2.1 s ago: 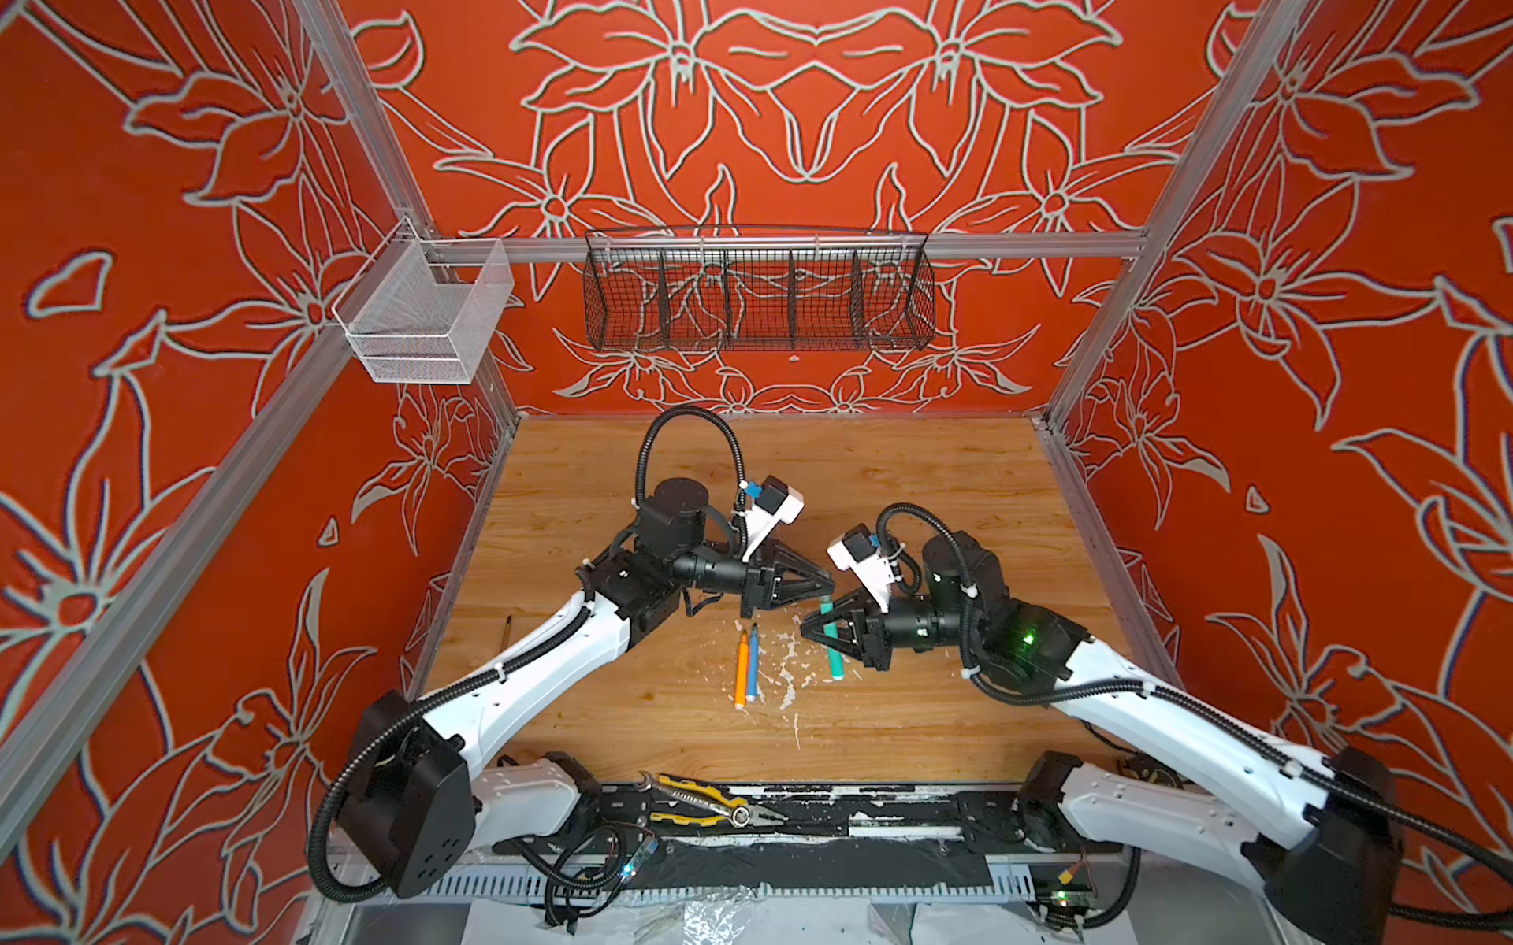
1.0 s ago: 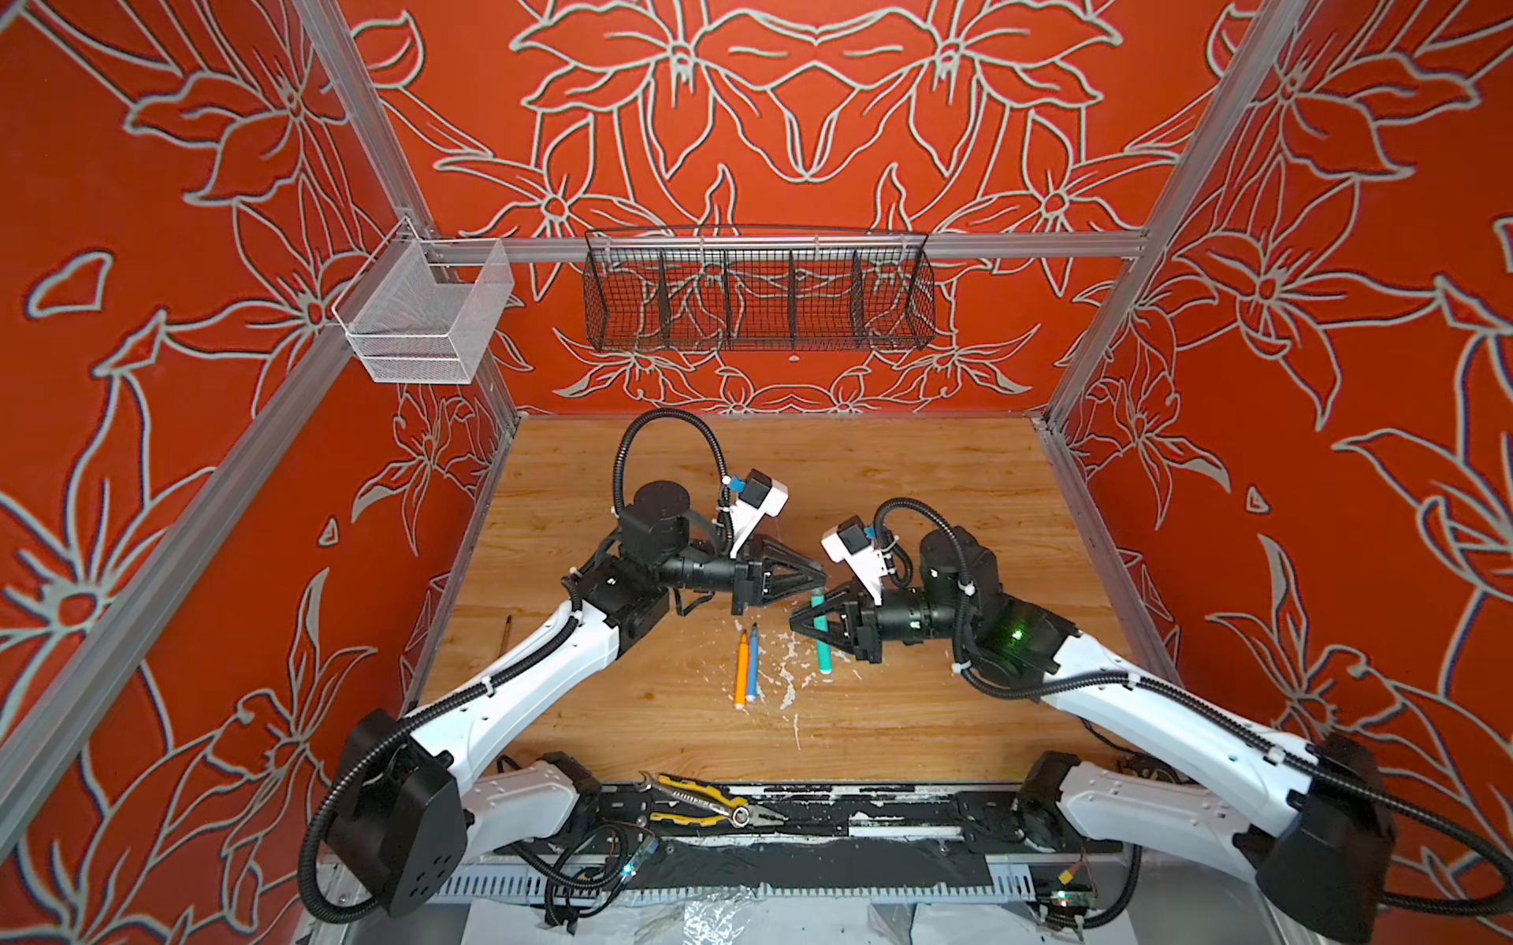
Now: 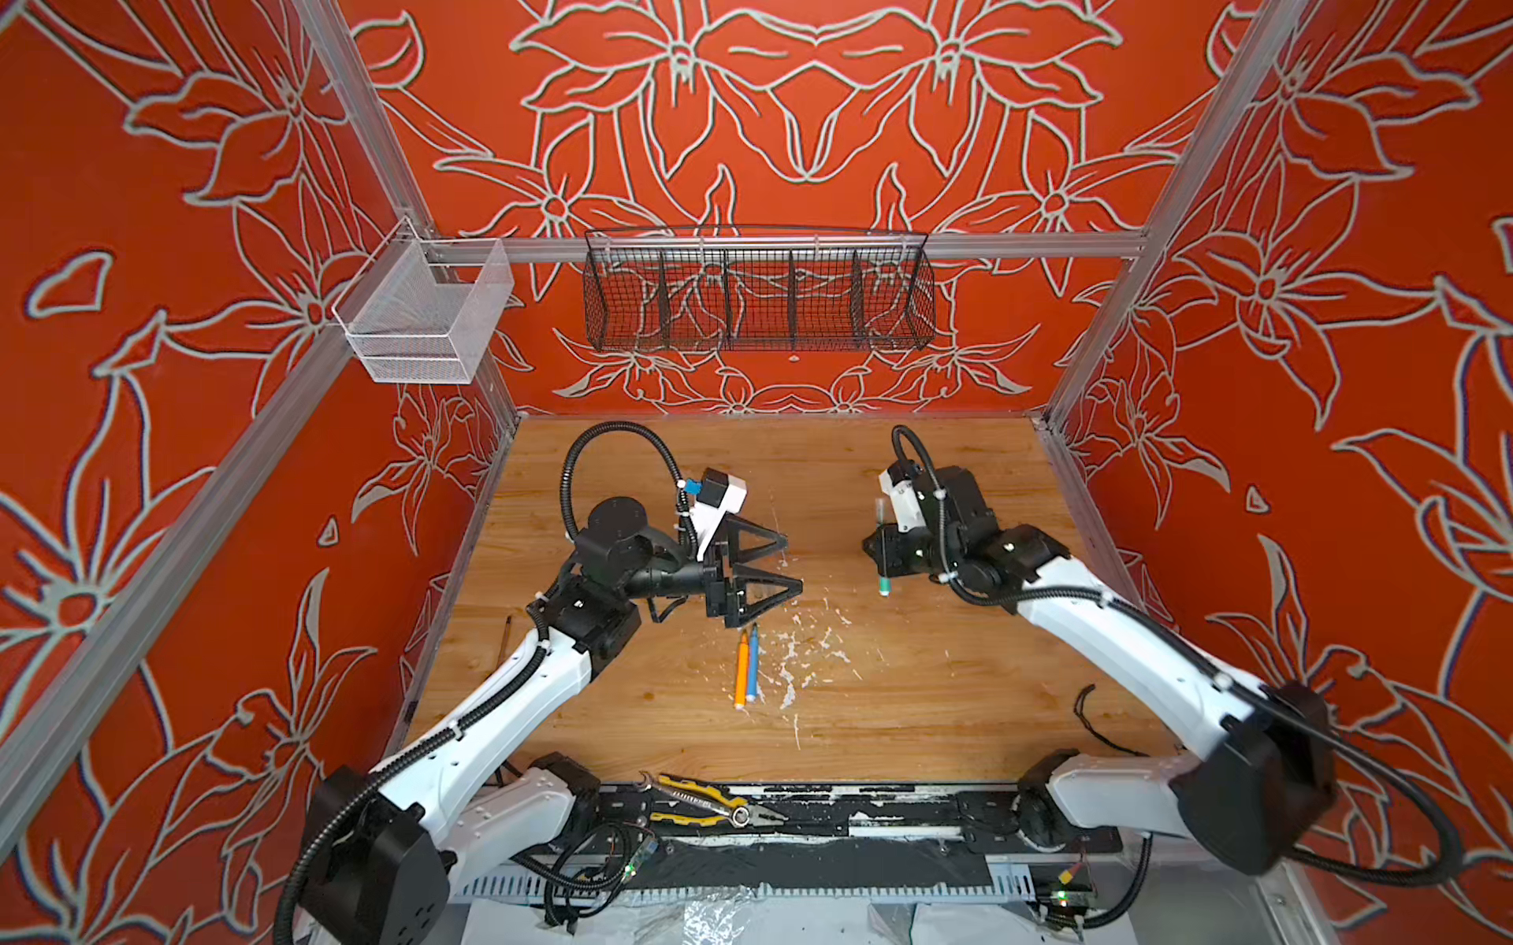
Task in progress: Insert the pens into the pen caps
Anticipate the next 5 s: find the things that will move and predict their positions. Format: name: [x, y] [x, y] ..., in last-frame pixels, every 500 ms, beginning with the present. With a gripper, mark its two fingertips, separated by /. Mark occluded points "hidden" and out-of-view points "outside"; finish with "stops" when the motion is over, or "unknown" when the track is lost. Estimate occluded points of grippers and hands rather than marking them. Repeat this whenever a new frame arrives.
green pen: [884, 555] [912, 558] [927, 560] [927, 560] [927, 560] hidden hidden [927, 560] stops
clear pen cap: [882, 510] hidden hidden hidden hidden hidden hidden [920, 534] stops
left gripper: [787, 541]/[801, 586] [783, 543]/[800, 591] [782, 543]/[799, 592] [783, 542]/[800, 588] [780, 542]/[803, 579] [776, 565]/[791, 581] [755, 581]/[762, 588] [720, 581]/[727, 587] [704, 573]/[711, 580] [703, 563]/[708, 570] [703, 552]/[705, 561]
right gripper: [863, 541]/[865, 550] [898, 547]/[910, 550] [914, 552]/[938, 552] [914, 550]/[941, 549] [896, 552]/[913, 561] [858, 578]/[869, 596] [800, 620]/[814, 637] [747, 656]/[763, 673] [754, 669]/[769, 678] [766, 677]/[782, 679] [777, 691]/[792, 688]

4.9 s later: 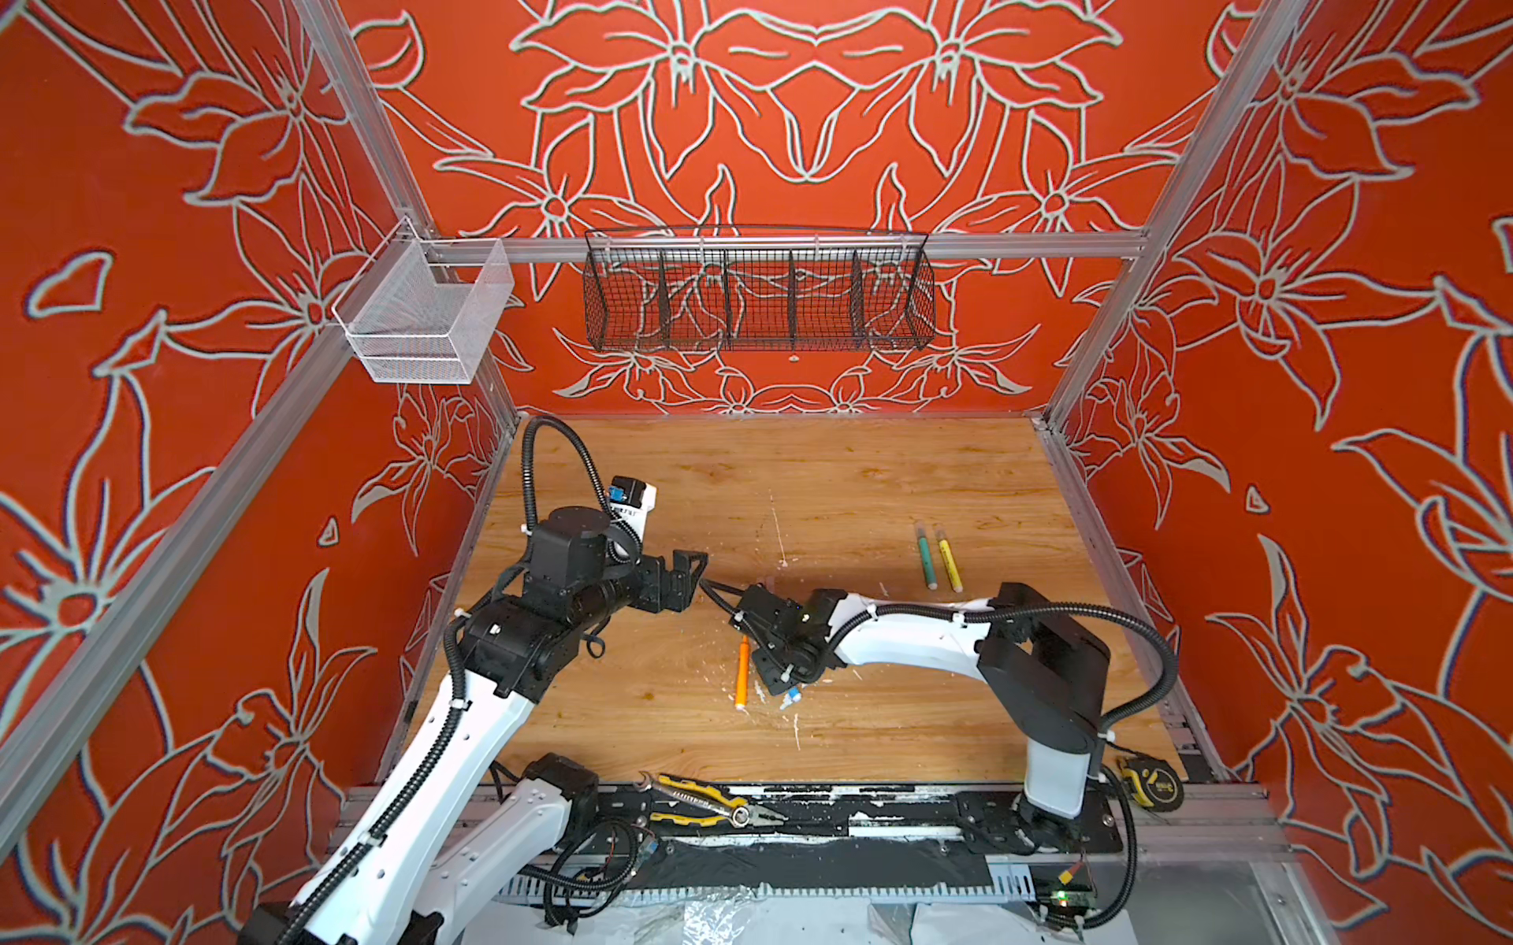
blue pen: [783, 661] hidden [799, 654] [795, 620] [785, 588] [773, 580] stops
left gripper: [704, 555]/[707, 562] [695, 541]/[699, 552] [681, 531]/[687, 543] [732, 550]/[735, 560] [784, 567]/[784, 574] [795, 567]/[795, 574] [793, 562]/[793, 569] [787, 559]/[787, 566] stops
right gripper: [775, 683]/[792, 680] [775, 701]/[789, 702] [791, 697]/[803, 705] [797, 647]/[804, 658] [784, 610]/[786, 619] [769, 601]/[770, 611] [761, 604]/[761, 612] [758, 611]/[758, 618] [755, 613]/[755, 620] [740, 600]/[740, 608] [735, 592]/[735, 600]

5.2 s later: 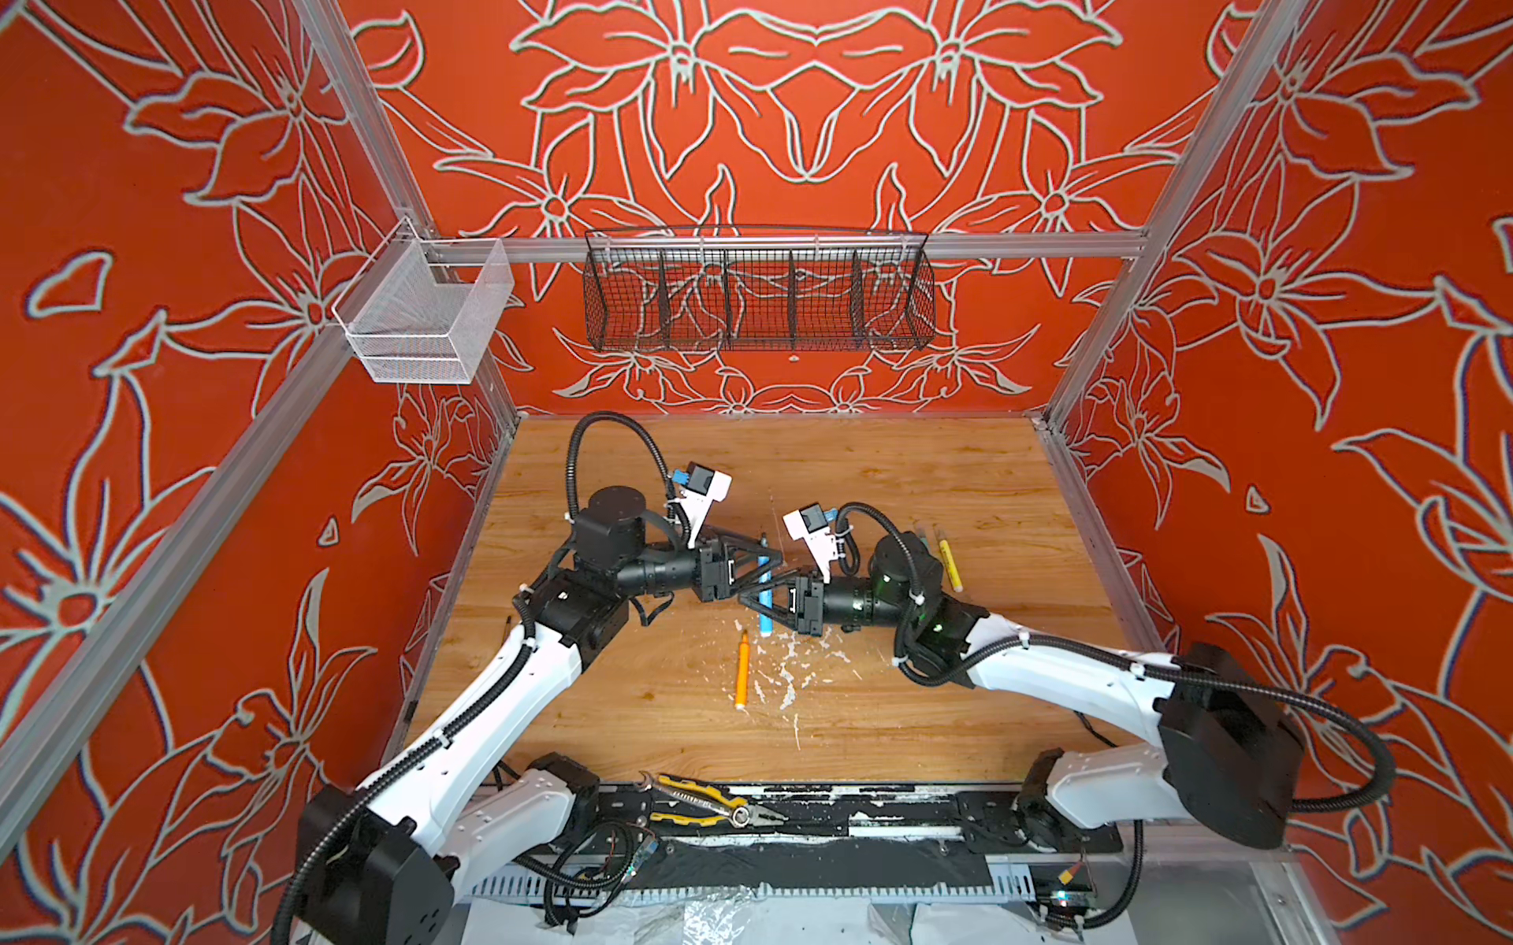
blue pen: [766, 586] [818, 610] [855, 639] [879, 658] [880, 659] [880, 659] [882, 661] [885, 664] [889, 671] [873, 668] [837, 643]
clear pen cap: hidden [771, 591] [771, 591] [771, 591] [771, 591] [771, 591] [771, 591] [772, 590] [777, 585] [784, 567] [784, 548]
left gripper: [783, 553]/[783, 562] [756, 534]/[756, 543] [776, 549]/[779, 558] [795, 564]/[800, 573] [793, 573]/[782, 580] [787, 580]/[762, 584] [786, 586]/[764, 586] [784, 590]/[767, 587] [785, 585]/[773, 583] [790, 558]/[785, 563] [790, 536]/[790, 543]
right gripper: [738, 593]/[738, 600] [794, 619]/[794, 626] [831, 649]/[831, 657] [855, 668]/[855, 676] [856, 670]/[856, 677] [856, 671]/[856, 678] [859, 671]/[859, 680] [861, 674]/[861, 682] [866, 681]/[866, 688] [849, 677]/[849, 684] [814, 652]/[814, 661]

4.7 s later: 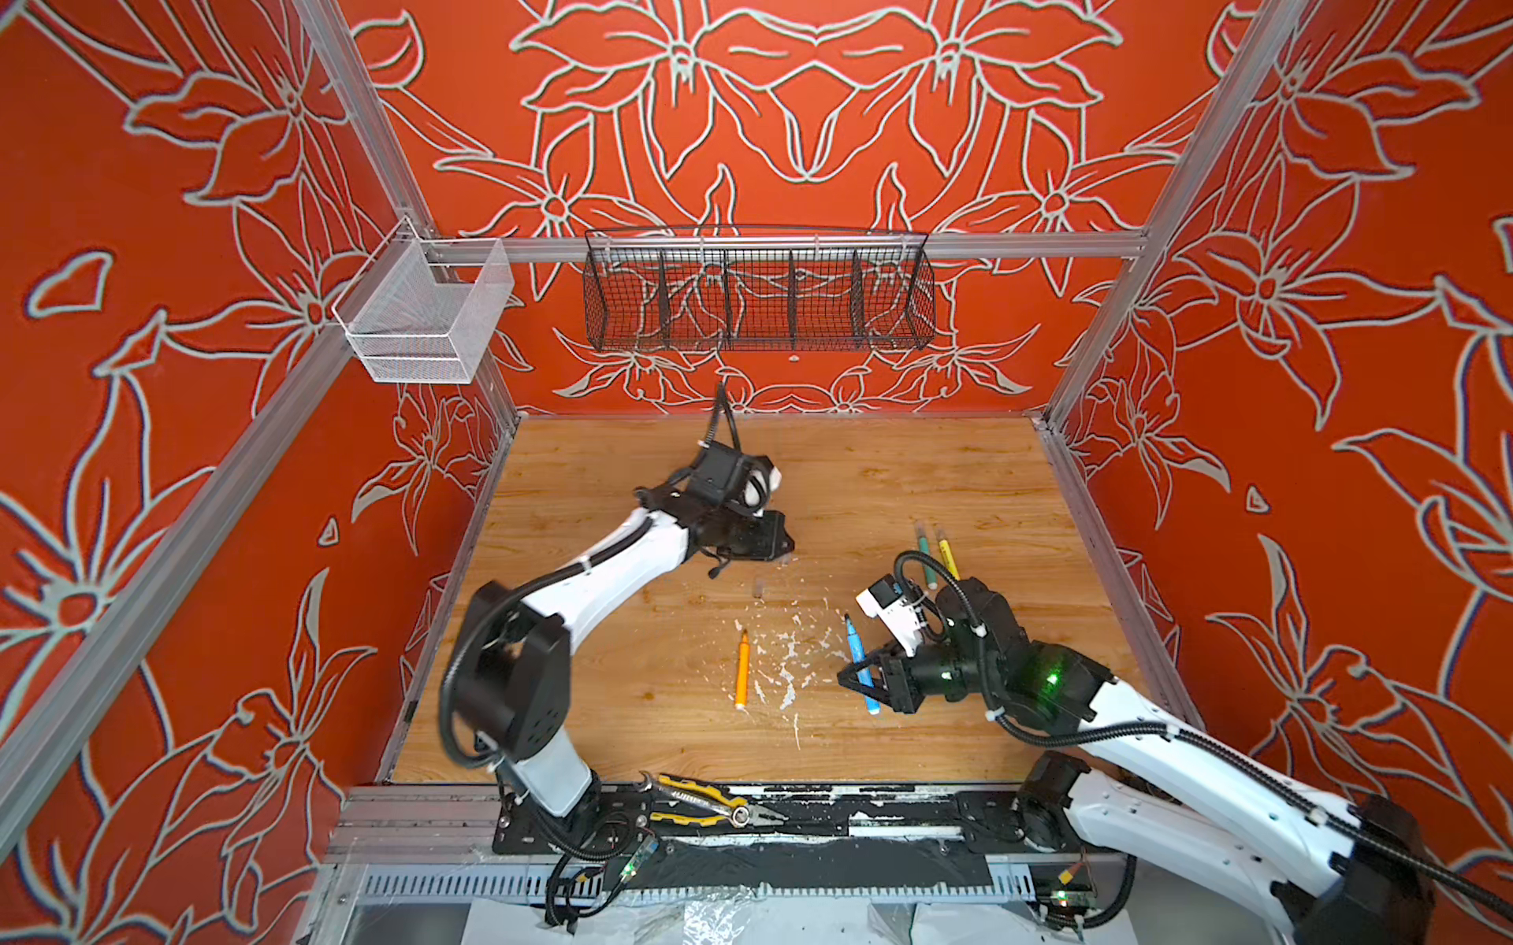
blue pen: [860, 664] [825, 635] [799, 629] [790, 621] [783, 610] [783, 608] [784, 601] [793, 600] [797, 602] [804, 610] [811, 617]
left gripper: [792, 541]/[792, 550] [789, 535]/[789, 542] [784, 540]/[784, 549] [778, 534]/[778, 541] [778, 534]/[778, 541] [778, 534]/[778, 541] [780, 528]/[780, 537] [785, 532]/[785, 541] [790, 541]/[790, 548] [801, 553]/[801, 560] [811, 567]/[811, 574]
right gripper: [837, 673]/[837, 680] [801, 644]/[801, 653] [774, 641]/[774, 648] [764, 630]/[764, 639] [756, 619]/[756, 626] [754, 613]/[754, 622] [756, 608]/[756, 616] [764, 607]/[764, 614] [768, 610]/[768, 617] [778, 617]/[778, 626] [785, 626]/[785, 636]

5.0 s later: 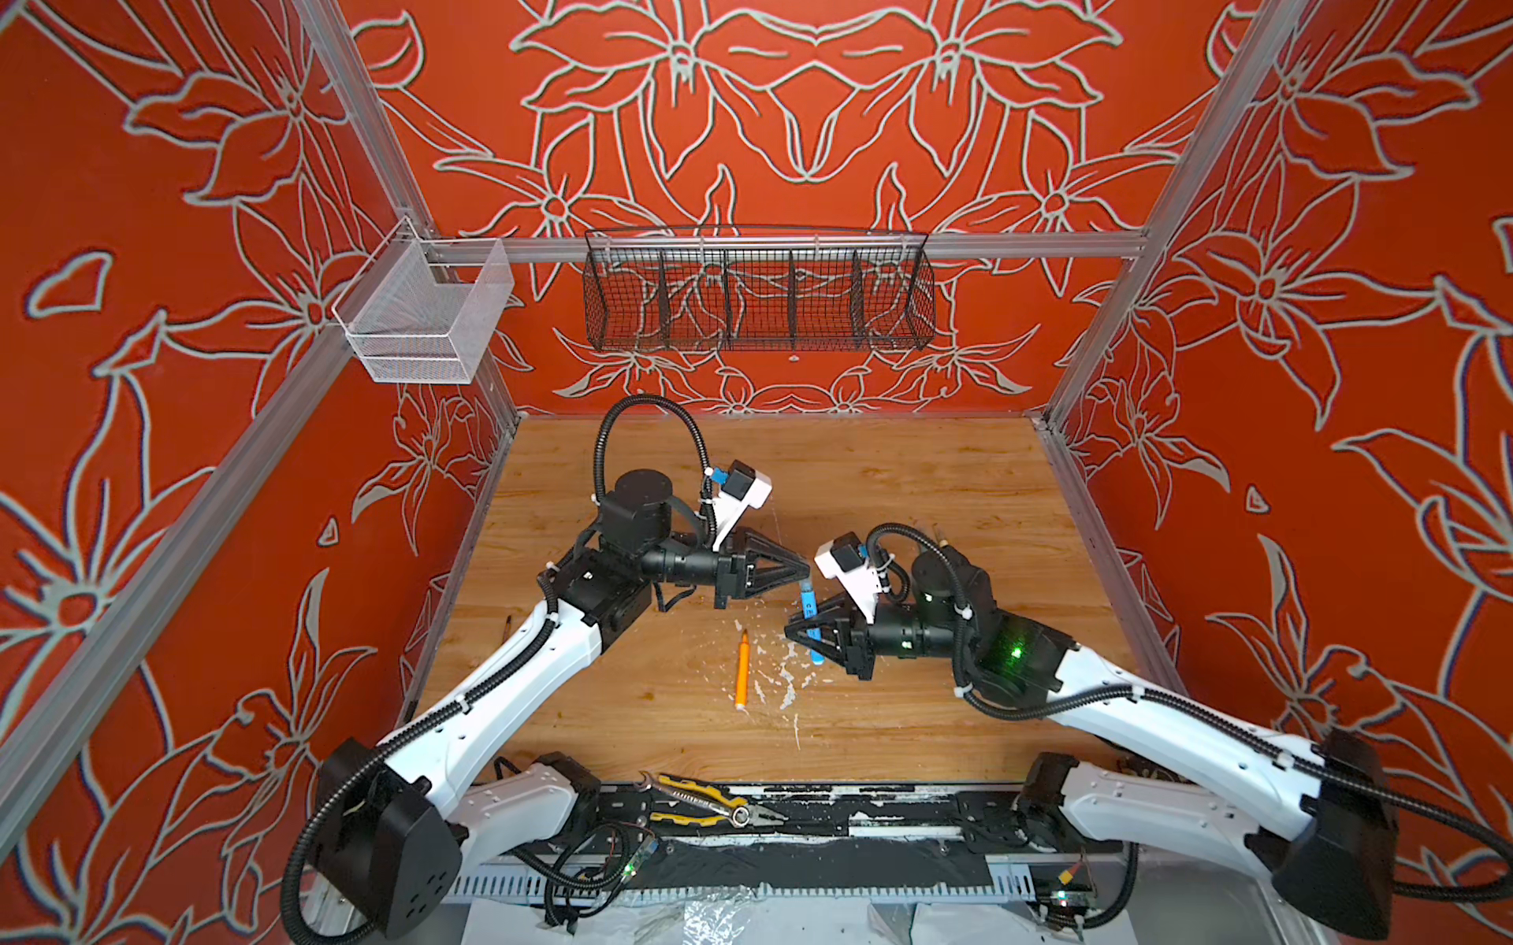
blue pen: [811, 617] [823, 624] [825, 632] [830, 643] [832, 651] [834, 654] [842, 588] [827, 583] [808, 609] stops
clear pen cap: [804, 569] [816, 579] [820, 587] [825, 598] [826, 606] [823, 611] [847, 540] [829, 535] [800, 561] stops
left gripper: [811, 567]/[811, 574] [823, 576]/[820, 584] [827, 584]/[826, 591] [831, 595]/[831, 602] [830, 604]/[830, 611] [828, 609]/[828, 616] [810, 632]/[816, 673] [778, 583]/[791, 638] [784, 552]/[794, 600] [793, 561]/[799, 584] [802, 572]/[804, 584]
right gripper: [785, 626]/[785, 636] [794, 633]/[794, 643] [796, 641]/[796, 649] [800, 652]/[800, 661] [803, 660]/[803, 670] [806, 665]/[806, 673] [812, 591]/[812, 600] [798, 587]/[798, 596] [779, 617]/[779, 626] stops

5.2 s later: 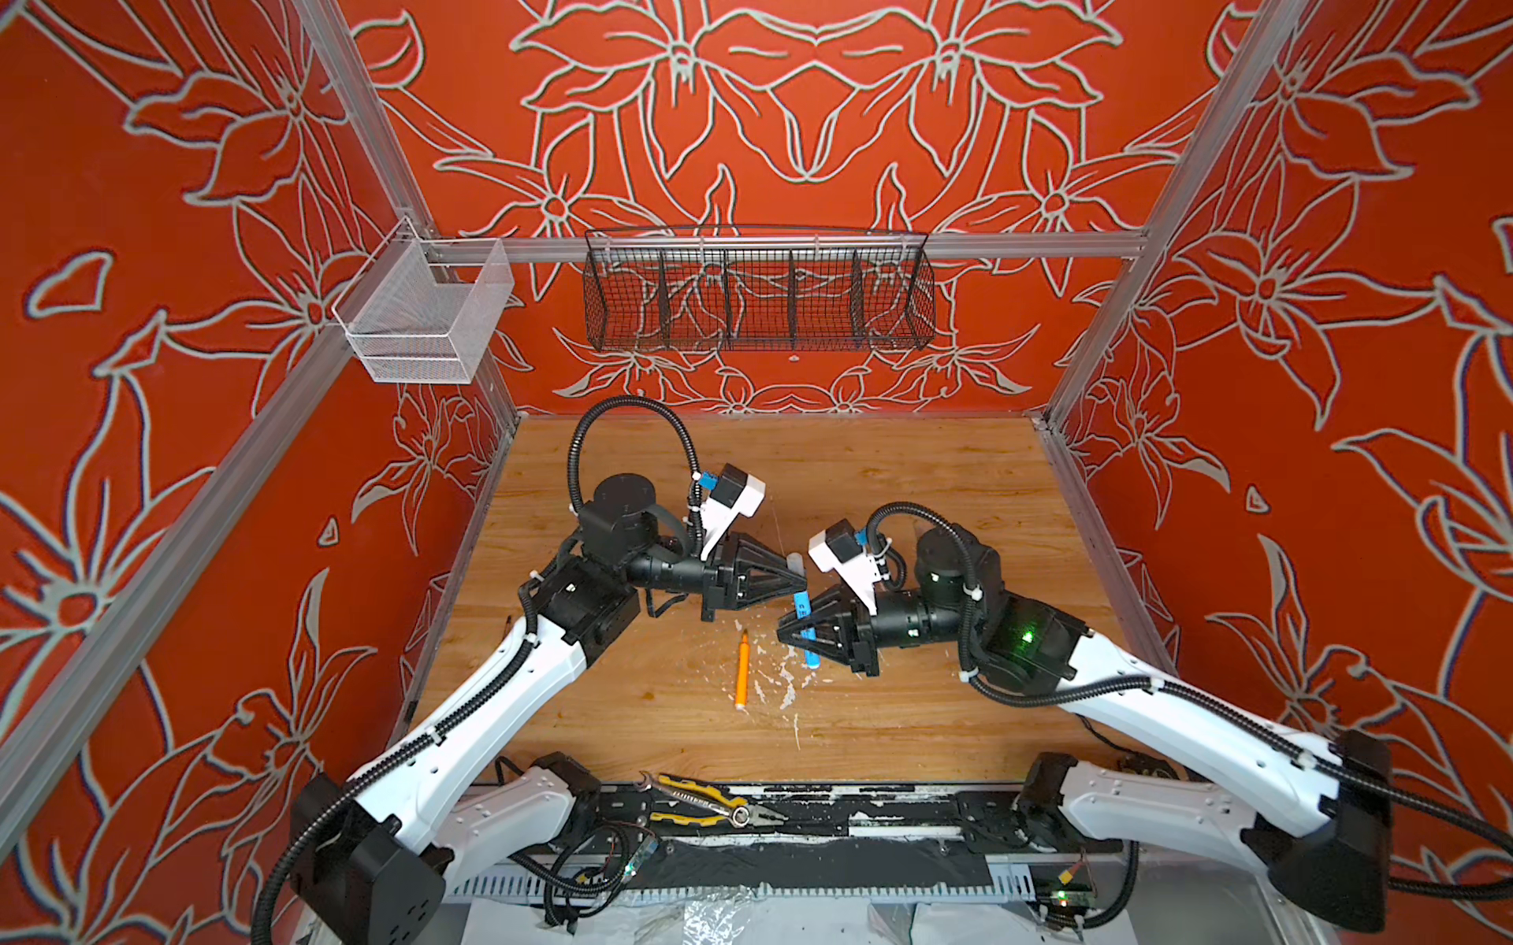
left gripper: [806, 576]/[806, 586] [801, 579]/[804, 614] [800, 556]/[807, 596] [800, 541]/[807, 578] [802, 550]/[804, 568] [807, 564]/[807, 572] [814, 569]/[814, 578] [822, 576]/[821, 586] [828, 578]/[826, 590] stops

